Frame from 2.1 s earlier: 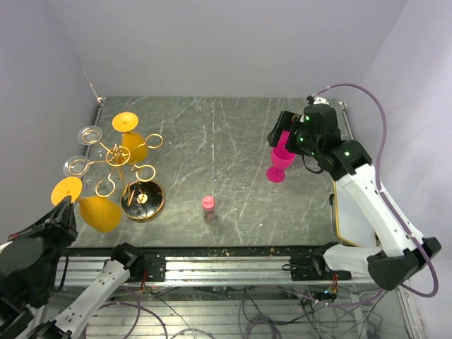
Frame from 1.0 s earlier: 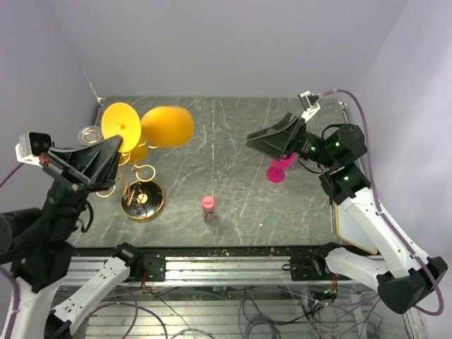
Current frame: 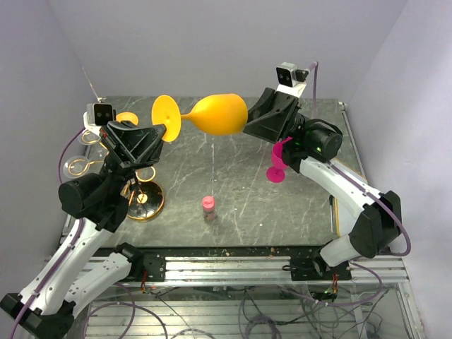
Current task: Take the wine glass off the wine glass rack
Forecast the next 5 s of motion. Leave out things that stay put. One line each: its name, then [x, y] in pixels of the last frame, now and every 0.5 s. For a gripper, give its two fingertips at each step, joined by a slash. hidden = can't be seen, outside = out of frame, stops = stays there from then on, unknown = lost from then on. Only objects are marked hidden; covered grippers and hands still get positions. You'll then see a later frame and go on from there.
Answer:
orange wine glass: [205, 115] [224, 114] [251, 140] [283, 178] [288, 183] stops
robot's left gripper: [166, 123]/[166, 123] [187, 128]/[174, 126] [157, 133]/[163, 128] [159, 108]/[185, 100] [123, 100]/[147, 88] [109, 122]/[130, 109] [108, 130]/[122, 118] [112, 131]/[121, 122] [116, 126]/[119, 123] [116, 125]/[117, 124] [119, 125]/[119, 125]
robot's right gripper: [242, 127]/[234, 123] [253, 117]/[252, 116] [257, 132]/[258, 132] [277, 169]/[278, 169] [279, 173]/[280, 174] [273, 164]/[290, 171] [278, 148]/[302, 160] [280, 148]/[303, 160] [282, 147]/[306, 160] stops

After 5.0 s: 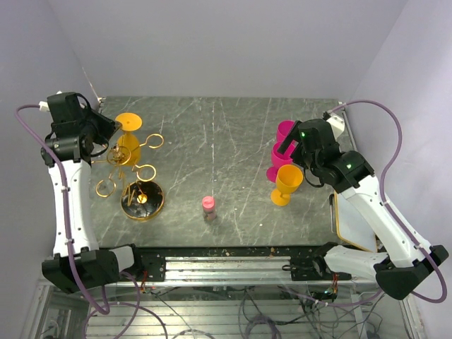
orange wine glass: [129, 141] [122, 145] [123, 147] [124, 148] [126, 142] [131, 138] [135, 140] [138, 140] [141, 140] [143, 139] [147, 138]
clear wine glass: [97, 147] [97, 147] hidden hidden hidden [104, 146] [107, 146] stops
clear wine glass: [85, 176] [85, 176] [85, 176] [86, 176] [88, 176] [92, 176] stops
robot's left gripper: [119, 125]/[119, 125] [117, 126]/[117, 126] [118, 130]/[118, 130] [119, 131]/[119, 131] [120, 126]/[120, 126] [122, 129]/[122, 129] [123, 131]/[123, 131] [127, 130]/[127, 130] stops
robot's right gripper: [282, 144]/[306, 158] [282, 143]/[307, 157] [282, 143]/[306, 157] [281, 143]/[306, 157] [281, 143]/[306, 157] [280, 143]/[304, 157] [278, 143]/[303, 156] [253, 139]/[277, 141] [185, 111]/[199, 114] [150, 112]/[158, 118] [144, 122]/[147, 124]

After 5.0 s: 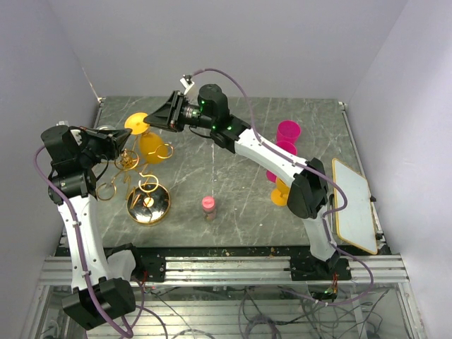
orange wine glass: [147, 138] [139, 135] [140, 136] [142, 138] [144, 142] [153, 143] [192, 117] [219, 111] [214, 133] [216, 132] [220, 133]
robot's left gripper: [129, 131]/[129, 131] [128, 135]/[128, 130] [117, 139]/[120, 119] [108, 138]/[115, 117] [101, 134]/[109, 113] [96, 125]/[109, 105] [109, 115]/[123, 98] [171, 101]/[188, 93] [177, 110]/[194, 103] [187, 129]/[200, 124] [204, 130]/[204, 130]
robot's right gripper: [144, 122]/[146, 124] [144, 125]/[144, 125] [145, 126]/[145, 126] [147, 128]/[147, 128] [147, 133]/[148, 133] [155, 134]/[155, 134] [191, 112]/[192, 112] [227, 139]/[227, 139] [231, 166]/[231, 166] [231, 162]/[231, 161] [236, 166]/[236, 155]

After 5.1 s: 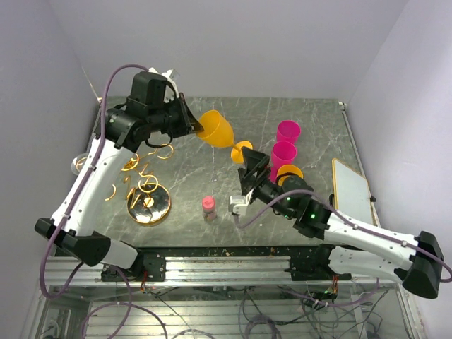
orange wine glass: [220, 133] [239, 153] [245, 174] [239, 177] stops
robot's left gripper: [203, 129]/[203, 129] [224, 146]/[224, 146] [234, 165]/[234, 165] [224, 167]/[238, 168] [157, 122]/[183, 115] [75, 130]/[98, 113] [87, 146]/[102, 133] [94, 143]/[106, 134] [97, 139]/[102, 136] [98, 136]/[100, 134] [98, 134]/[99, 133]
robot's right gripper: [238, 168]/[241, 148] [271, 126]/[307, 115] [300, 125]/[333, 124] [293, 129]/[325, 127] [279, 133]/[311, 127] [256, 143]/[285, 131] [258, 149]/[287, 133] [257, 150]/[285, 133] [256, 153]/[285, 135] stops

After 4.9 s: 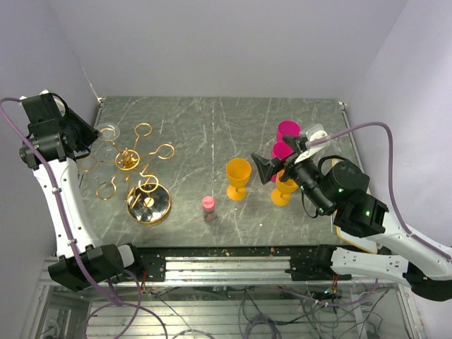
clear wine glass: [107, 144] [102, 143] [100, 141] [107, 143] [114, 140] [118, 130] [122, 103] [132, 90] [146, 90] [161, 90] [176, 88]
robot's left gripper: [98, 135]/[99, 134] [97, 129]/[97, 128] [93, 125]/[93, 125] [104, 131]/[104, 131] [108, 129]/[108, 129] [110, 116]/[110, 116] [103, 90]/[103, 90] [128, 79]/[128, 79] [135, 81]/[135, 81] [136, 84]/[136, 84] [136, 85]/[136, 85]
robot's right gripper: [253, 153]/[282, 135] [253, 151]/[283, 135] [252, 150]/[281, 134] [249, 150]/[279, 135] [246, 151]/[276, 135] [246, 150]/[276, 135] [231, 136]/[261, 123] [217, 106]/[236, 102] [194, 110]/[196, 109] [197, 101]/[189, 99] [208, 94]/[203, 92]

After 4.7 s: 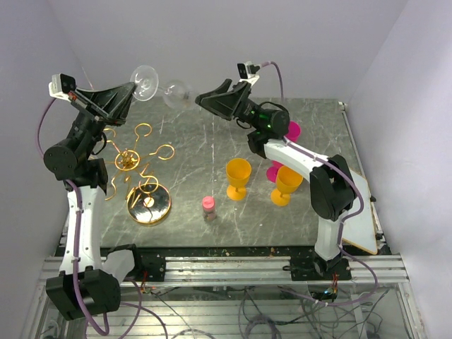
clear wine glass: [165, 90] [182, 87] [199, 69] [237, 120] [240, 135] [245, 137] [250, 138] stops
pink wine glass: [285, 138] [285, 138] [285, 138] [285, 138] [285, 138] [285, 138] [285, 138] hidden [291, 136] [297, 134] hidden
robot's left gripper: [134, 84]/[134, 84] [136, 84]/[136, 84] [138, 99]/[135, 85] [114, 119]/[125, 100] [85, 165]/[103, 142] [86, 181]/[98, 157] [85, 194]/[91, 167] [85, 195]/[90, 167] [83, 184]/[85, 160] [66, 163]/[77, 138] [118, 117]/[136, 106]
robot's right gripper: [201, 100]/[193, 98] [208, 90]/[207, 90] [218, 70]/[218, 70] [227, 108]/[228, 109] [226, 135]/[227, 136] [232, 137]/[233, 137] [232, 137]/[238, 139] [228, 124]/[251, 133] [238, 108]/[263, 119] [252, 121]/[275, 133] [256, 136]/[280, 138]

